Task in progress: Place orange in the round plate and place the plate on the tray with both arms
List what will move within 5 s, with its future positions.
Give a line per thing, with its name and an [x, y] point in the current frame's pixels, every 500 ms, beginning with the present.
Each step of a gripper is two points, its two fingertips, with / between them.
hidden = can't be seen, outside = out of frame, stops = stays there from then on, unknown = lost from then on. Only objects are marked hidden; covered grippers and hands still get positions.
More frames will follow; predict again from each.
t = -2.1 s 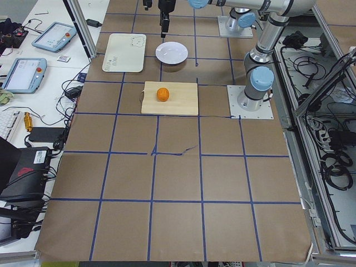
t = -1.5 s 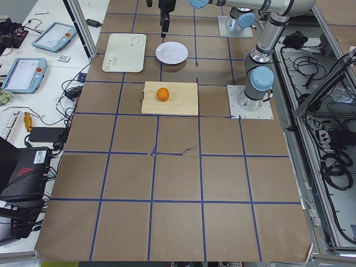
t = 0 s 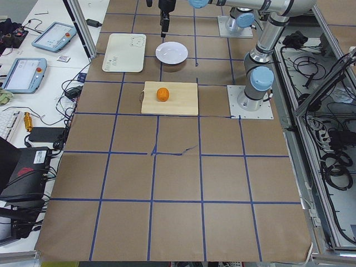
orange: [162, 94] [162, 94] [162, 94] [162, 94] [162, 94] [162, 94] [166, 78] [169, 62] [172, 50] [172, 52] [173, 54]
right gripper: [163, 37]/[165, 32] [164, 49]/[165, 44] [164, 61]/[165, 56] [165, 73]/[165, 67] [164, 87]/[164, 81] [163, 100]/[162, 93] [167, 84]/[165, 77] [172, 67]/[168, 61] [174, 54]/[170, 48] [169, 52]/[167, 47] [165, 50]/[164, 45]

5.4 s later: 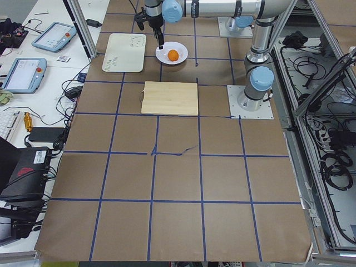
orange: [173, 55] [173, 55] [173, 55] [173, 55] [173, 56] [173, 55] [166, 51] [148, 46] [130, 48] [121, 50] [122, 50]
white round plate: [171, 53] [171, 53] [171, 53] [171, 53] [171, 53] [170, 53] [162, 49] [144, 44] [127, 46] [122, 48] [121, 48]
right gripper: [161, 49]/[162, 43] [162, 42]/[164, 37] [163, 36]/[166, 31] stops
left gripper: outside outside [175, 44]/[177, 41] [175, 46]/[177, 43] [176, 49]/[177, 46] [174, 49]/[175, 46] [166, 44]/[168, 42] [150, 40]/[151, 37] [133, 41]/[136, 39] [128, 40]/[134, 39] [133, 28]/[140, 27]

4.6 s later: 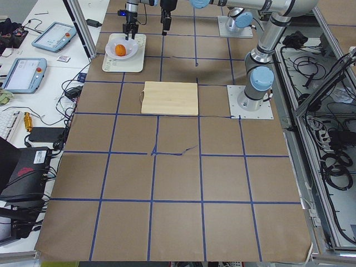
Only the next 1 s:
left gripper: [127, 39]/[133, 39] [134, 26]/[141, 26] [141, 13]/[148, 13]

